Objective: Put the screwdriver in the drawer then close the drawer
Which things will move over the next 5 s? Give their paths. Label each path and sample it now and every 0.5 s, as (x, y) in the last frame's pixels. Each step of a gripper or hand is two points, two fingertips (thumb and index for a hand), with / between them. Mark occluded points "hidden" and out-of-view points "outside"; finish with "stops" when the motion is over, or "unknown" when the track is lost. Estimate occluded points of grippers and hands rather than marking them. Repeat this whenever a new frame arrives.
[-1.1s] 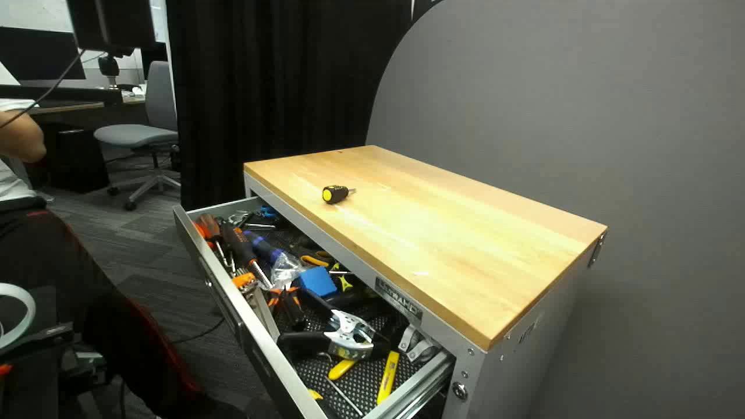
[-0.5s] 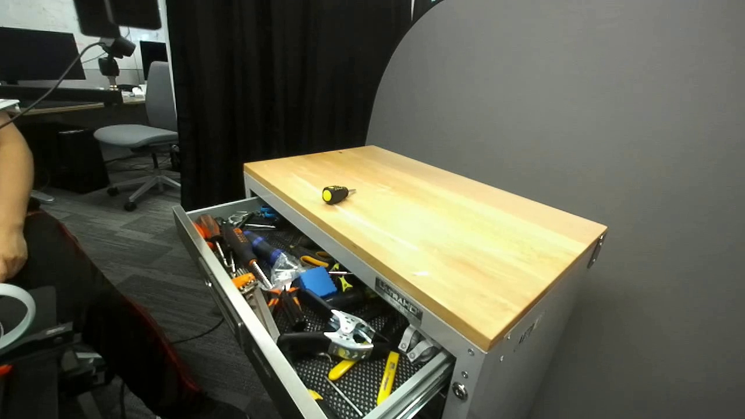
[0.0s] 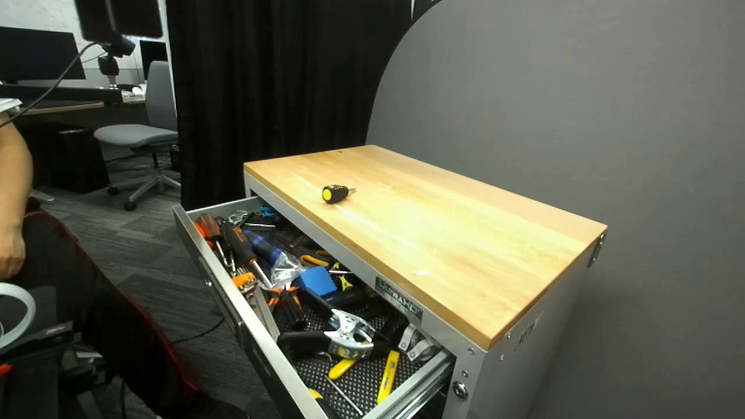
stubby black and yellow screwdriver: (336, 194) (336, 194) (336, 194) (336, 194) (337, 195) (337, 196) (337, 196) (308, 201) (279, 214) (260, 228) (261, 283)
black two-finger gripper: (100, 38)/(126, 55) (185, 89)/(227, 102) (256, 133)/(300, 142) (287, 162)/(329, 171) (304, 178)/(340, 186) (314, 187)/(341, 193) (324, 196)/(342, 200) (298, 203)/(315, 208) (269, 215)/(288, 221) (249, 228)/(271, 235) (244, 229)/(291, 244)
human hand: (17, 267)/(4, 280) (25, 263)/(9, 279) (31, 260)/(14, 276) (31, 260)/(13, 276) stops

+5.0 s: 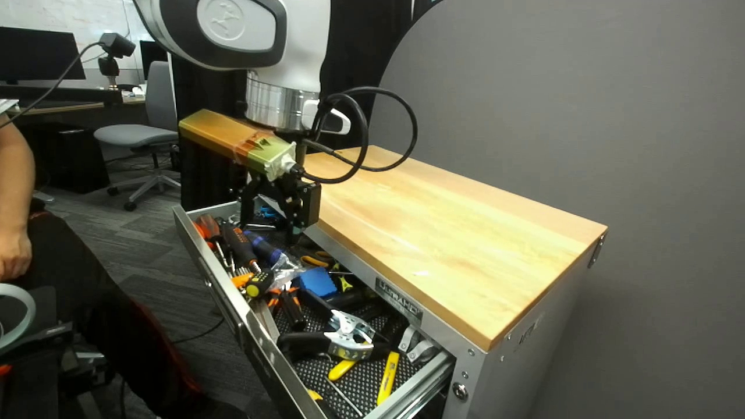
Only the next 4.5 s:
metal tool drawer with black front: (312, 303) (312, 303) (312, 303) (312, 303) (327, 296) (350, 287) (373, 278) (386, 273) stops
black two-finger gripper: (244, 229)/(291, 244) (226, 274)/(268, 311) (215, 312)/(248, 358) (229, 342)/(258, 392) (256, 337)/(283, 381) (285, 316)/(309, 350) (314, 295)/(335, 318) (326, 283)/(342, 298) (332, 244)/(342, 251) (278, 182)/(304, 188)

